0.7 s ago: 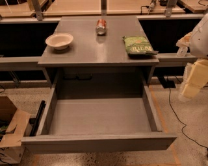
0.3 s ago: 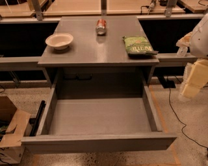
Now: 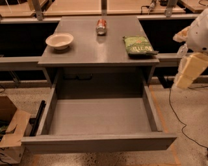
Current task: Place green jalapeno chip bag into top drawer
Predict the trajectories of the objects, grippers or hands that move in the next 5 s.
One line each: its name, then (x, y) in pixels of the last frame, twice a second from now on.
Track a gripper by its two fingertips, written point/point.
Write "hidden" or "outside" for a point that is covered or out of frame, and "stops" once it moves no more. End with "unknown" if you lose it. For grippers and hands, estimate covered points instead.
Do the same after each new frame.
green jalapeno chip bag: (138, 46) (138, 46) (138, 46) (138, 46) (138, 46) (138, 46) (138, 46) (138, 46) (137, 43) (136, 44) (131, 56)
robot gripper: (176, 89)/(176, 79) (168, 80)/(168, 71) (160, 74)/(160, 65) (150, 67)/(151, 59) (140, 57)/(141, 51) (137, 55)/(138, 49) (134, 55)/(136, 49) (134, 56)/(135, 50) (135, 53)/(135, 49) (136, 52)/(136, 49) (133, 64)/(132, 60)

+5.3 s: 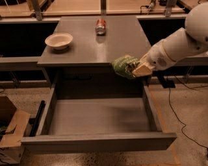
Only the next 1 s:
green jalapeno chip bag: (127, 67) (125, 91) (125, 111)
robot gripper: (130, 75)/(129, 70) (128, 99)/(128, 95) (127, 119)/(127, 115)

